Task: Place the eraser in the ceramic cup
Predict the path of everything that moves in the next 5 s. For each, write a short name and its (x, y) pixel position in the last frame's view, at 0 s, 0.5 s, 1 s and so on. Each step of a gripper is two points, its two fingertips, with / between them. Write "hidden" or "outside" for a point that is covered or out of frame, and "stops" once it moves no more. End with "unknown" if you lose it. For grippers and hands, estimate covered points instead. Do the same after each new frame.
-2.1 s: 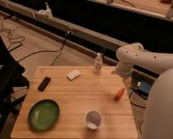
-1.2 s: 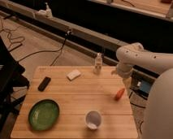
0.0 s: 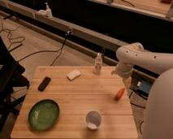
robot's right gripper: (115, 76)/(129, 89) (99, 72)/(112, 85) (86, 63)/(100, 78) (71, 62)/(88, 75) (65, 63)/(83, 75) (67, 65)/(85, 75) (61, 68)/(78, 76) (53, 68)/(69, 77) (42, 65)/(57, 78) (42, 65)/(57, 78) (40, 69)/(55, 79)

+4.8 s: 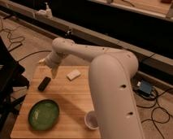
robot's right gripper: (41, 68)/(56, 79) (37, 71)/(52, 80) (35, 73)/(49, 83) (34, 74)/(48, 84) (38, 75)/(51, 86) (38, 76)/(50, 88) (40, 80)/(51, 91) (40, 81)/(51, 92) (40, 84)/(49, 91) (44, 87)/(45, 88) (43, 83)/(44, 84)

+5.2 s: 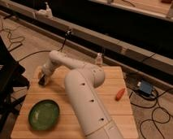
black eraser: (43, 79) (41, 75) (44, 72) (50, 74) (56, 77) (55, 78) (55, 79) (59, 79) (65, 80) (69, 83) (72, 85)
robot's right gripper: (42, 79)/(43, 80) (42, 76)/(43, 77) (45, 73)/(46, 73) (51, 74)/(52, 75) (58, 77)/(59, 78) (56, 78)/(57, 79) (56, 78)/(57, 79) (60, 79)/(61, 80) (67, 79)/(67, 80) (70, 82)/(71, 83) (72, 85)/(73, 86)

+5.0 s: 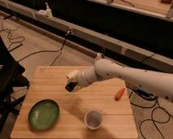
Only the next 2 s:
black eraser: (72, 85) (75, 90) (79, 95) (82, 101) (84, 108)
robot's right gripper: (72, 85)/(73, 86) (71, 85)/(71, 86) (77, 94)/(78, 95) (83, 102)/(84, 103) (86, 108)/(86, 110)

